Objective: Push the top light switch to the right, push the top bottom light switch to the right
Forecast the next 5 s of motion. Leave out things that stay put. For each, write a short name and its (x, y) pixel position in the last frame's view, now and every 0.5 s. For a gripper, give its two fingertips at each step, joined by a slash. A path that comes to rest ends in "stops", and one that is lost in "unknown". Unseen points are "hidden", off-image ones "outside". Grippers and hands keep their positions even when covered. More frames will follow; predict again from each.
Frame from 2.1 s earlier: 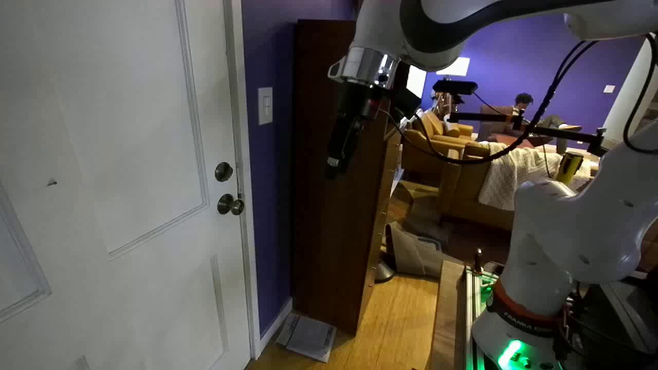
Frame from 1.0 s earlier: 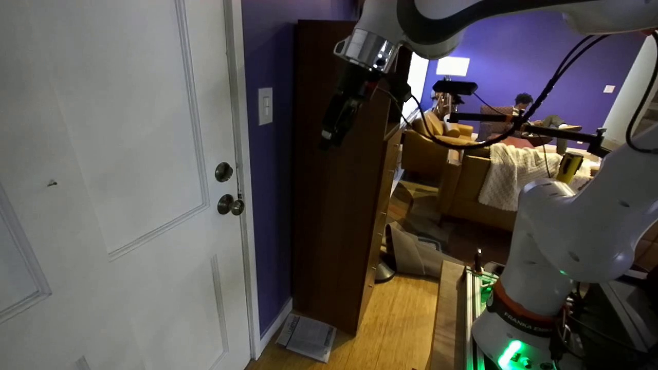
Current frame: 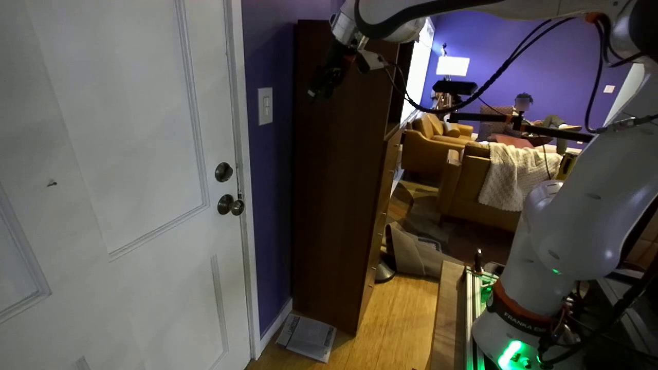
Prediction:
black two-finger gripper: (309, 101)/(325, 98) (305, 98)/(322, 95) (303, 96)/(320, 94) (296, 95)/(311, 94) (288, 95)/(301, 94) (281, 97)/(288, 95) (276, 98)/(282, 97) (272, 100)/(276, 99) (269, 101)/(273, 100) (271, 103)/(275, 102) (279, 107)/(283, 106)

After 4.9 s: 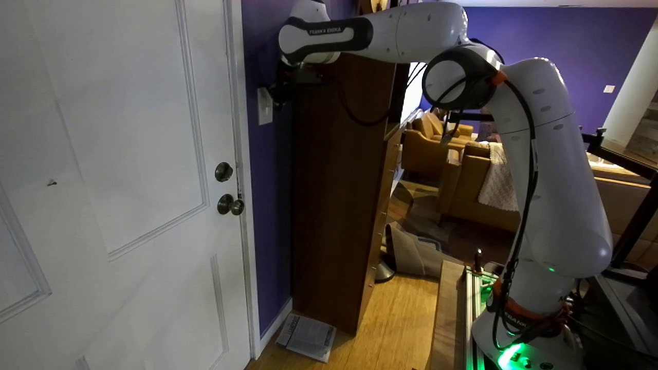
black two-finger gripper: (276, 107)/(280, 106) (288, 107)/(292, 106) (292, 104)/(297, 103) (292, 106)/(297, 105) (282, 107)/(286, 106) (276, 109)/(280, 108) (271, 110)/(275, 109) (273, 110)/(277, 109) (278, 111)/(283, 110) (283, 111)/(288, 110) (294, 108)/(306, 108)

